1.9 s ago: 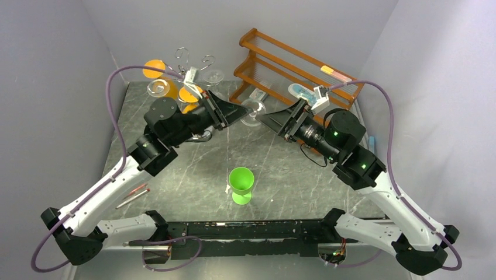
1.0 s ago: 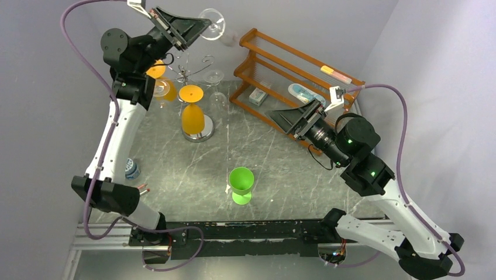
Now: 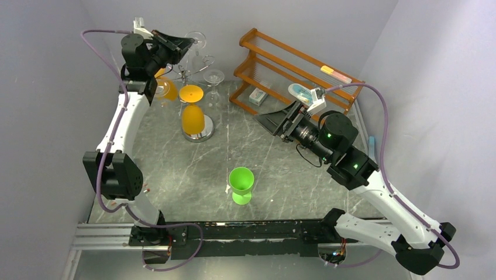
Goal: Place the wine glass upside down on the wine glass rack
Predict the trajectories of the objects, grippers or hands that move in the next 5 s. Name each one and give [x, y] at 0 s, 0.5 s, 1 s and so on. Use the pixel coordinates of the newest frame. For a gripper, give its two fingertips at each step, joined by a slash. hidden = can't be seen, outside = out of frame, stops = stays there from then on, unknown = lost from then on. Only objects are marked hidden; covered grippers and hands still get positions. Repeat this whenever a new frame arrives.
clear wine glass: [197, 54] [201, 60] [207, 60] [208, 61] [207, 66] [205, 68] stops
robot's left gripper: [194, 40]/[194, 39] [198, 50]/[198, 49] [209, 46]/[209, 46] [209, 45]/[209, 45] [205, 53]/[206, 52] [200, 56]/[203, 52] [199, 58]/[205, 52] [202, 60]/[211, 52] [188, 58]/[201, 49] [183, 72]/[199, 66] [183, 105]/[204, 107]
robot's right gripper: [255, 116]/[264, 121] [254, 117]/[264, 122] [254, 118]/[264, 122] [255, 119]/[264, 123] [254, 119]/[264, 124] [253, 121]/[264, 127] [254, 121]/[265, 128] [255, 121]/[266, 128] [255, 124]/[267, 130] [250, 134]/[267, 135] [243, 170]/[259, 163]

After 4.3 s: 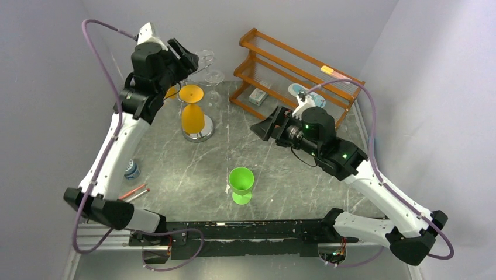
green wine glass: [241, 184] [241, 184] [240, 182] [231, 169] [216, 153] [209, 151] [203, 150] [197, 149] [193, 154] [190, 151] [193, 148]
robot's left gripper: [182, 65]/[197, 57] [184, 96]/[204, 98] [184, 121]/[203, 122] [179, 147]/[193, 138] [187, 155]/[193, 138] [190, 152]/[192, 134] [189, 146]/[190, 136] [188, 137]/[188, 136] [181, 138]/[182, 137] [190, 135]/[191, 136] [197, 138]/[198, 139]
robot's right gripper: [252, 127]/[267, 131] [242, 168]/[260, 161] [249, 176]/[253, 174] [240, 160]/[240, 160] [231, 145]/[231, 145] [223, 138]/[223, 138] [214, 143]/[214, 143] [211, 147]/[214, 145] [225, 158]/[237, 148] [196, 149]/[207, 146] [199, 133]/[205, 138]

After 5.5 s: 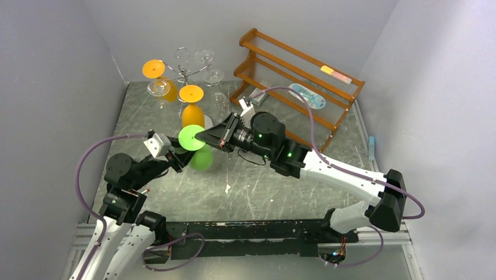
green wine glass: [197, 148] [212, 140] [218, 143] [202, 143] [153, 136] [126, 96] [138, 69] [149, 41] [164, 49] [172, 59] [177, 63]
robot's left gripper: [198, 139]/[201, 143] [192, 143]/[203, 154] [207, 142]/[209, 141] [203, 141]/[203, 141] [142, 135]/[142, 135] [127, 84]/[128, 84] [152, 42]/[152, 42] [153, 29]/[153, 28] [173, 42]/[174, 42] [172, 48]/[172, 48] [178, 50]/[179, 50]
robot's right gripper: [197, 136]/[197, 136] [215, 127]/[215, 127] [217, 136]/[217, 136] [213, 139]/[221, 141] [229, 134]/[241, 137] [234, 138]/[247, 142] [236, 137]/[249, 141] [239, 137]/[251, 141] [240, 138]/[253, 141] stops

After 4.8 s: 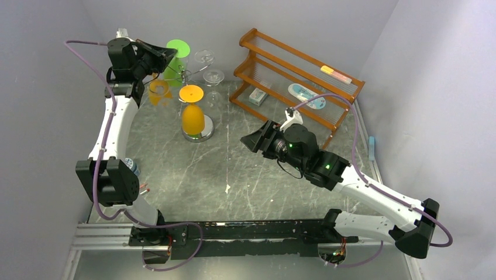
robot's left gripper: [176, 50]/[176, 50] [181, 48]/[181, 48] [181, 44]/[181, 44] [178, 46]/[178, 46] [176, 44]/[176, 44] [172, 45]/[172, 43] [170, 50]/[171, 44] [165, 56]/[169, 44] [146, 62]/[157, 50] [108, 120]/[138, 114] [115, 145]/[143, 139]
robot's right gripper: [243, 138]/[255, 142] [243, 139]/[255, 143] [244, 139]/[256, 143] [244, 139]/[256, 143] [244, 139]/[256, 143] [245, 138]/[257, 142] [246, 138]/[258, 142] [248, 139]/[261, 143] [259, 132]/[278, 136] [280, 125]/[306, 128] [295, 122]/[322, 125]

